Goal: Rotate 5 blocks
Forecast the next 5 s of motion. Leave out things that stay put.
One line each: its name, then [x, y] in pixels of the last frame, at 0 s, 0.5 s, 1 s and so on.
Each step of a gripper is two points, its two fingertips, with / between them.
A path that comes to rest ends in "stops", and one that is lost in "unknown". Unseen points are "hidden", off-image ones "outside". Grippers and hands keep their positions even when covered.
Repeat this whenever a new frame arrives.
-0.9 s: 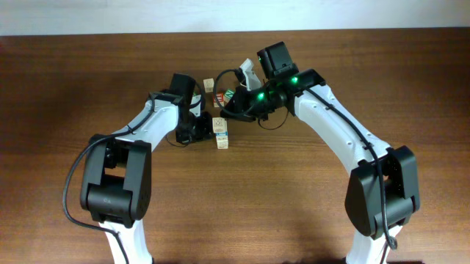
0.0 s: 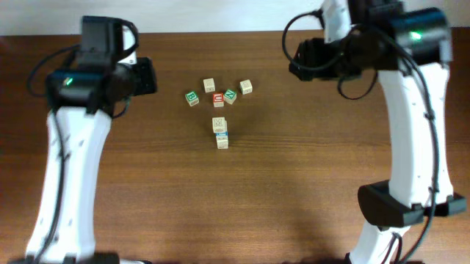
robot's left gripper: [140, 76]/[152, 74] [116, 84]/[160, 78] [116, 84]/[160, 78] [116, 84]/[160, 77] [116, 84]/[160, 77] [116, 84]/[160, 78] [116, 84]/[160, 78] [116, 84]/[160, 78] [116, 80]/[161, 85] [123, 141]/[165, 147] [125, 164]/[165, 169]
robot's right gripper: [289, 67]/[314, 67] [357, 116]/[411, 117] [358, 157]/[408, 170] [345, 109]/[391, 110] [321, 161]/[357, 155] stops

